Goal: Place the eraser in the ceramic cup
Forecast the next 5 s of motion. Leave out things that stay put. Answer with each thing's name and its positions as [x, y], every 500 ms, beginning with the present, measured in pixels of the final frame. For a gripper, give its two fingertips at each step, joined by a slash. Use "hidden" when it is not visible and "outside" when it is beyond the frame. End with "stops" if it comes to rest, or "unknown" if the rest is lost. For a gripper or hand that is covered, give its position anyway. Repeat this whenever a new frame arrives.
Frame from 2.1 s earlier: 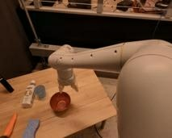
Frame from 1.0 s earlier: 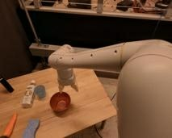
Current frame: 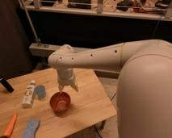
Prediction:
robot's right gripper: [60, 90]/[77, 88] [61, 89]/[77, 86] [64, 75]/[79, 72] [60, 70]/[73, 65] [58, 66]/[68, 61] [58, 67]/[66, 59] [60, 68]/[64, 55] [64, 64]/[64, 50] [62, 64]/[60, 54] [56, 64]/[53, 55] [57, 62]/[54, 53]

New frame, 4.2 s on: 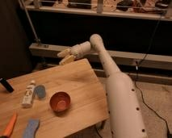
robot's right gripper: [59, 64]/[56, 55] [57, 62]/[54, 53] [57, 62]/[54, 53] [57, 62]/[54, 53] [57, 62]/[54, 53] [57, 62]/[54, 53] [57, 62]/[54, 53] [57, 62]/[54, 53] [60, 59]/[58, 50] [65, 58]/[64, 47] [65, 64]/[64, 52]

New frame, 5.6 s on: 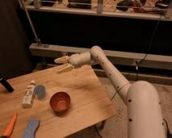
robot's right gripper: [56, 72]/[54, 60] [50, 73]/[50, 61] [44, 75]/[43, 63] [40, 75]/[39, 63] [35, 76]/[33, 65] [30, 79]/[27, 67] [28, 79]/[26, 68] [24, 77]/[26, 66] [20, 81]/[21, 68] [20, 82]/[21, 69] [18, 82]/[18, 69]

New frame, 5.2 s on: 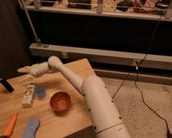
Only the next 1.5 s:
robot's right gripper: [16, 83]/[16, 70] [13, 84]/[13, 71] [12, 84]/[12, 72] [10, 84]/[9, 72]

